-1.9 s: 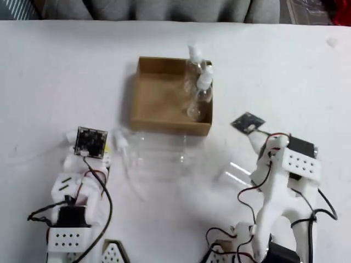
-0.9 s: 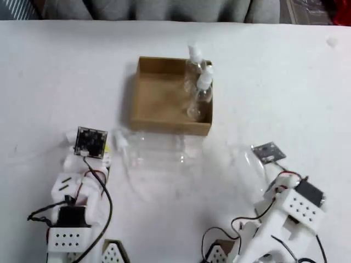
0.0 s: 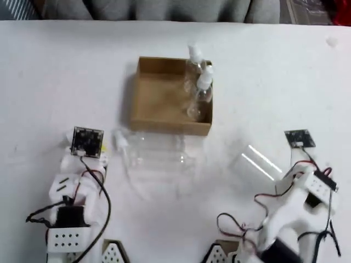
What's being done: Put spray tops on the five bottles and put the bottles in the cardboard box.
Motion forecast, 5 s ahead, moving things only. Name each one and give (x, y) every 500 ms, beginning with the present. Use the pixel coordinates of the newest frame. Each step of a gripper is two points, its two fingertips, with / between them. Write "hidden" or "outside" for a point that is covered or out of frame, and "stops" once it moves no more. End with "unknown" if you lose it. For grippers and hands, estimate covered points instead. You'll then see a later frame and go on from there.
clear plastic bottle: (257, 164) (260, 158) (250, 143) (239, 120) (238, 118) (239, 118) (241, 119) (243, 126) (235, 140) (215, 163) (199, 183)
right gripper: (279, 186)/(285, 191) (293, 159)/(298, 164) (279, 132)/(284, 136) (255, 114)/(261, 117) (254, 100)/(260, 105) (241, 90)/(247, 96) (236, 90)/(242, 96) (241, 96)/(247, 100) (250, 106)/(256, 109) (261, 121)/(268, 123) (262, 137)/(271, 139)

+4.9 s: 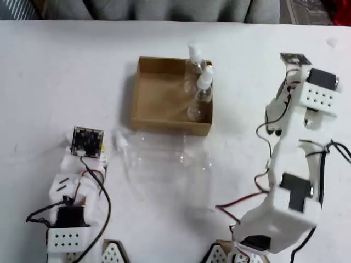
clear plastic bottle: (199, 182) (199, 186) (199, 190) (205, 190) (222, 185) (248, 186) (278, 192) (291, 195) stops
right gripper: (269, 133)/(278, 135) (235, 152)/(244, 154) (201, 170)/(209, 172) (190, 177)/(198, 179) (206, 172)/(214, 174) (234, 171)/(242, 174) (266, 174)/(274, 177) (279, 177)/(287, 180) (278, 178)/(289, 183) (275, 176)/(294, 184) (273, 175)/(296, 185)

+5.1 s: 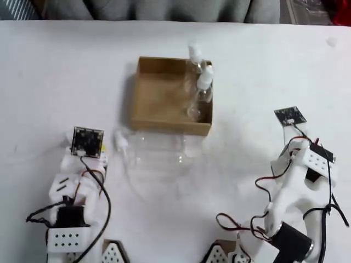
clear plastic bottle: (292, 195) hidden hidden hidden hidden hidden hidden (251, 145) (250, 145) (245, 145) (242, 145)
left gripper: (95, 145)/(103, 144) (95, 145)/(103, 144) (95, 145)/(103, 144) (95, 145)/(103, 144) (95, 145)/(103, 144) (95, 145)/(103, 144) (95, 145)/(103, 144) (92, 143)/(104, 142) (91, 140)/(108, 138) (95, 139)/(113, 138) (99, 137)/(118, 136)
right gripper: (273, 175)/(296, 185) (279, 172)/(301, 183) (283, 167)/(304, 179) (283, 169)/(304, 182) (281, 176)/(302, 188) (271, 163)/(292, 173) (258, 138)/(281, 145) (245, 127)/(269, 132) (239, 128)/(264, 132) (237, 130)/(263, 135) (236, 132)/(261, 136)

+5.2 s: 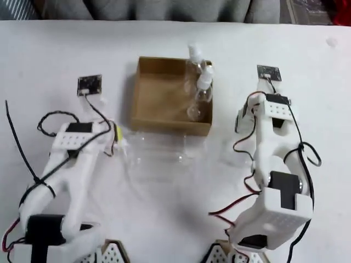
clear plastic bottle: (242, 145) (242, 145) (242, 145) (242, 145) (242, 145) (243, 147) (232, 145) (204, 140) (178, 137) (156, 141) (157, 140)
white spray top with tube: (126, 160) (124, 160) (121, 160) (110, 159) (106, 160) (103, 159) (101, 158) (100, 157) (99, 157) (97, 148) (88, 102)
left gripper: (101, 135)/(120, 134) (105, 138)/(125, 139) (108, 141)/(129, 142) (111, 140)/(121, 141) (110, 141)/(120, 142) (110, 139)/(120, 139) (106, 135)/(116, 136) (103, 134)/(113, 134) (101, 132)/(111, 133) (97, 123)/(108, 123) (75, 79)/(92, 75)
right gripper: (236, 132)/(261, 136) (236, 132)/(261, 137) (236, 133)/(261, 137) (236, 133)/(261, 137) (236, 133)/(261, 137) (239, 135)/(263, 138) (218, 131)/(243, 129) (191, 131)/(218, 122) (163, 138)/(190, 124) (140, 144)/(166, 126) (140, 144)/(167, 127)

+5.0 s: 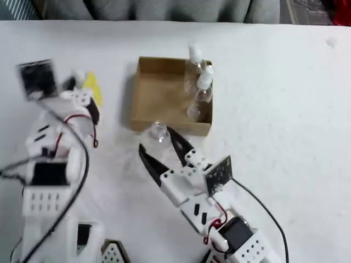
clear plastic bottle: (157, 140) (156, 141) (152, 147) (150, 150) (152, 148) (153, 148) (155, 147) (158, 145) (163, 142) (171, 139) (201, 119)
white spray top with tube: (88, 99) (102, 91) (113, 86) (123, 89) (134, 102) (146, 120) (153, 128) (159, 128) (166, 125) (175, 120) (218, 103)
left gripper: (73, 76)/(90, 72) (78, 67)/(102, 62) (86, 58)/(113, 55) (99, 58)/(124, 56) (116, 74)/(138, 74) (137, 100)/(157, 101) (142, 115)/(165, 120) (141, 123)/(172, 133) (137, 128)/(159, 135) (132, 132)/(137, 133) (140, 136)/(144, 138)
right gripper: (140, 144)/(167, 127) (140, 146)/(166, 127) (137, 152)/(160, 132) (135, 155)/(158, 135) (137, 154)/(161, 133) (138, 154)/(162, 134) (139, 152)/(164, 133) (142, 149)/(168, 131) (147, 144)/(174, 128) (156, 138)/(183, 124) (193, 111)/(228, 108)

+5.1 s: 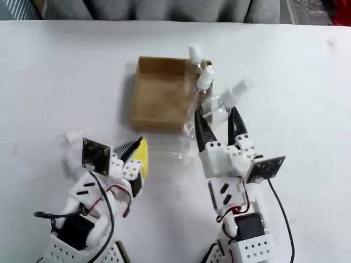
clear plastic bottle: (205, 117) (195, 118) (185, 135) (178, 142) (175, 144) (172, 144) (172, 137) (188, 119) (190, 117) (196, 110) (200, 104)
white spray top with tube: (223, 100) (214, 101) (198, 114) (189, 121) (186, 123) (187, 128) (193, 131) (210, 119) (208, 117) (212, 104) (213, 93)
clear bottle with white spray top: (201, 95) (201, 95) (201, 95) (201, 95) (201, 95) (201, 95) (201, 95) (201, 95) (201, 95) (202, 91) (203, 85)
left gripper: (141, 137)/(145, 139) (178, 167)/(180, 170) (178, 164)/(182, 172) (177, 163)/(182, 173) (175, 164)/(181, 173) (174, 163)/(179, 172) (169, 157)/(173, 162) (158, 147)/(161, 150) (141, 139)/(145, 141) (137, 136)/(141, 139) (138, 136)/(141, 139)
right gripper: (197, 107)/(234, 106) (188, 108)/(223, 107) (173, 126)/(203, 121) (165, 135)/(194, 127) (161, 136)/(192, 129) (162, 138)/(193, 132) (168, 133)/(200, 128) (185, 113)/(214, 107) (184, 112)/(212, 103) (189, 103)/(217, 96) (190, 95)/(218, 90)

